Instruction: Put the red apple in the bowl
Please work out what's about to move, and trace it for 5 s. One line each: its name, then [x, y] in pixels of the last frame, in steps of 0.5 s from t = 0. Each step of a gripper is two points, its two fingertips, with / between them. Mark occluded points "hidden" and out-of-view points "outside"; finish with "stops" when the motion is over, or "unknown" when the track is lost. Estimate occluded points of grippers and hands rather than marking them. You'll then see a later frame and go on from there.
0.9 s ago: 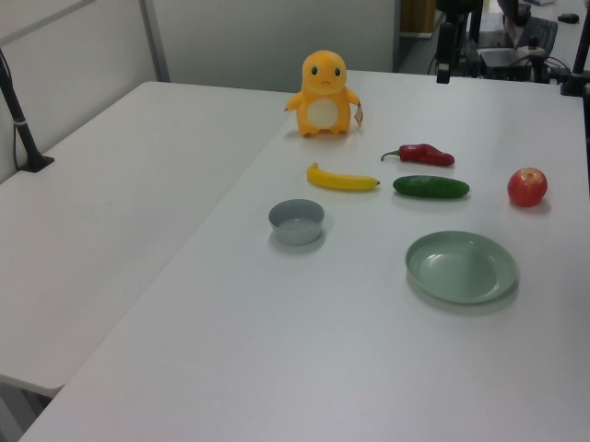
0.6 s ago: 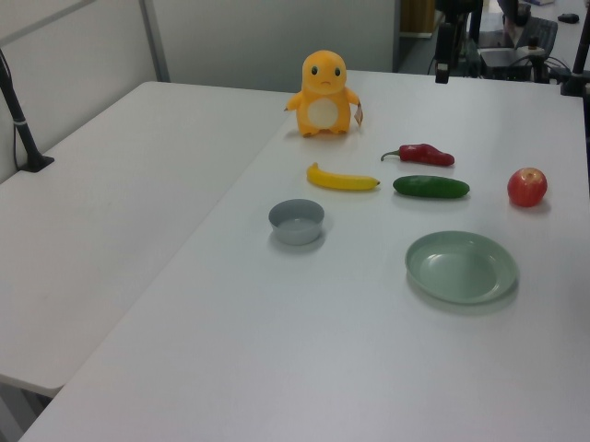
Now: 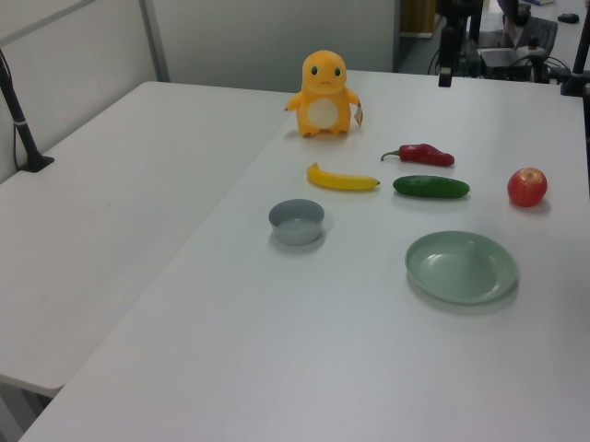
red apple: [527, 187] [527, 187] [527, 187] [527, 187] [527, 187] [527, 187] [527, 187] [527, 187] [526, 185] [491, 154] [438, 112]
gripper: [451, 73]/[444, 87] [478, 96]/[482, 111] [506, 118]/[516, 135] [529, 135]/[542, 153] [531, 154]/[545, 173] [522, 166]/[537, 186] [524, 173]/[539, 194] [526, 177]/[538, 193] [525, 176]/[537, 192] [492, 144]/[500, 160] [447, 101]/[450, 115]

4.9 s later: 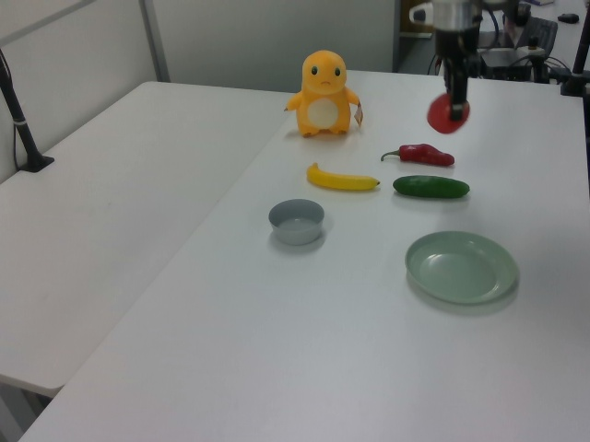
red apple: [448, 113] [386, 109] [329, 132] [304, 173] [300, 197] [297, 212] [294, 216] stops
gripper: [453, 107]/[457, 121] [395, 103]/[392, 116] [338, 127]/[329, 139] [314, 167]/[304, 180] [310, 199]/[301, 212] [306, 202]/[297, 216] [307, 195]/[297, 216] [302, 174]/[292, 194] [338, 127]/[328, 146] [405, 90]/[395, 108] [438, 79]/[427, 96]

